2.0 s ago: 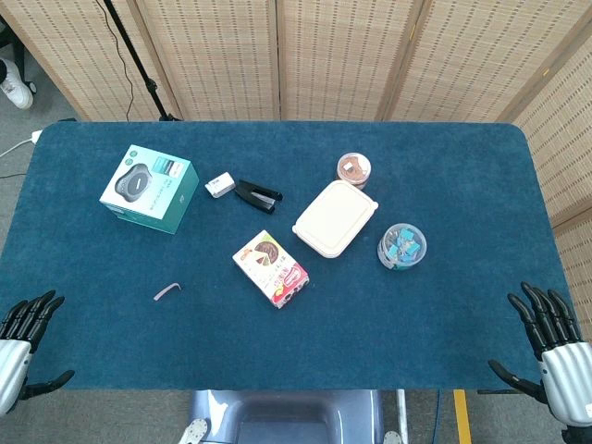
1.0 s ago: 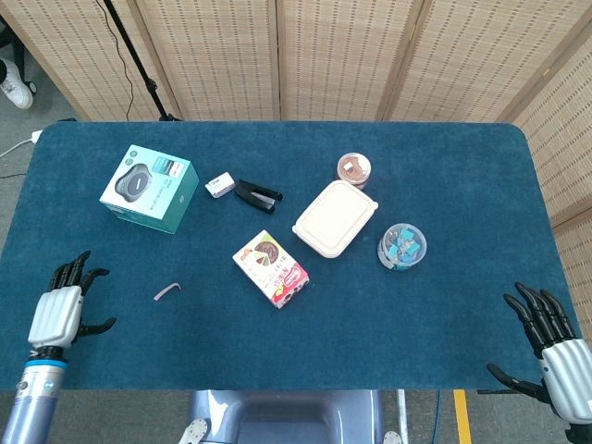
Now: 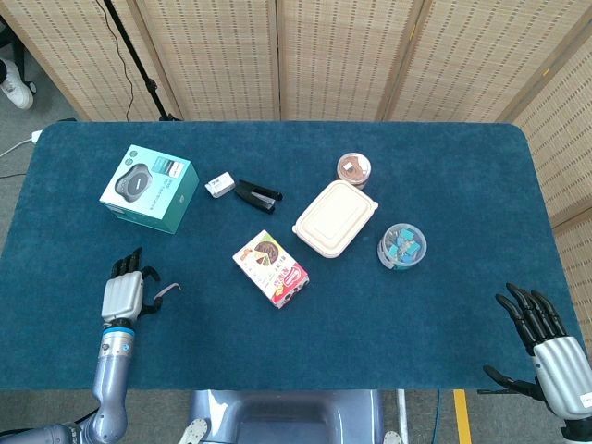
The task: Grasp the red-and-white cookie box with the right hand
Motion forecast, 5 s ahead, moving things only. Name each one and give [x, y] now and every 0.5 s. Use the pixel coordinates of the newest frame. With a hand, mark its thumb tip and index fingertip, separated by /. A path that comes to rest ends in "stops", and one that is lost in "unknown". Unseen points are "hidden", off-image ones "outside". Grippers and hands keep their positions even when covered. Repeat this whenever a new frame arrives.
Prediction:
pink adhesive label strip: [166, 290] [166, 290] [165, 291] [166, 292] [184, 286] [224, 279] hidden hidden hidden hidden hidden
left robot hand: [160, 298]/[159, 280] [163, 295]/[164, 289] [161, 293]/[162, 288] [161, 291]/[164, 287] [180, 283]/[184, 277] [224, 275]/[231, 261] [258, 269]/[266, 254] [273, 267]/[282, 257] [274, 267]/[282, 257] [274, 267]/[285, 252] [263, 262]/[283, 230]

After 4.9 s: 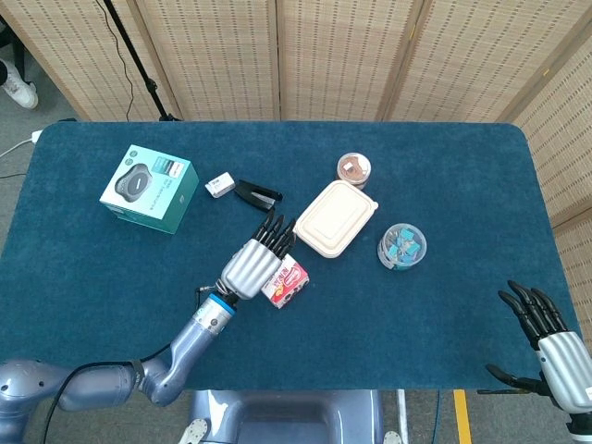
left robot hand: [277, 265]/[294, 238] [207, 260]/[228, 211] [123, 291]/[125, 233] [69, 307]/[59, 244] [66, 307]/[55, 243] [67, 308]/[57, 244] [70, 309]/[61, 246] stops
right robot hand: [487, 365]/[499, 291] [475, 362]/[479, 294] [442, 346]/[426, 295] [389, 332]/[358, 294] [311, 310]/[284, 282] [281, 287]/[265, 265] [280, 283]/[268, 261] [278, 290]/[265, 268] [276, 294]/[264, 275] [275, 298]/[262, 280] [273, 300]/[258, 282]

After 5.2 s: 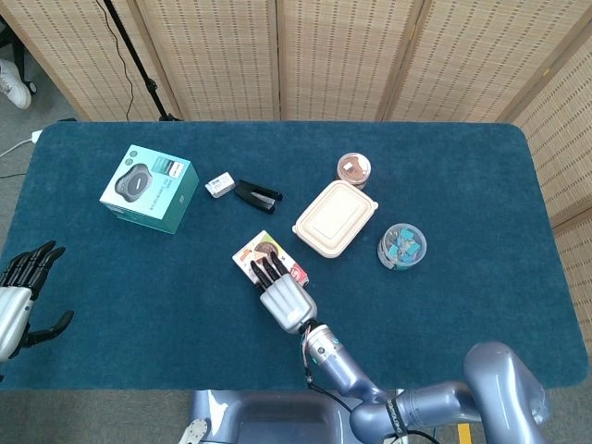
right robot hand: [272, 301]/[256, 283] [273, 302]/[257, 284] [273, 302]/[258, 285] [277, 302]/[264, 285] [272, 303]/[258, 286] [266, 300]/[252, 283] [267, 299]/[253, 281] [277, 294]/[265, 276] [267, 297]/[253, 279] [270, 299]/[256, 281] [277, 296]/[265, 278]

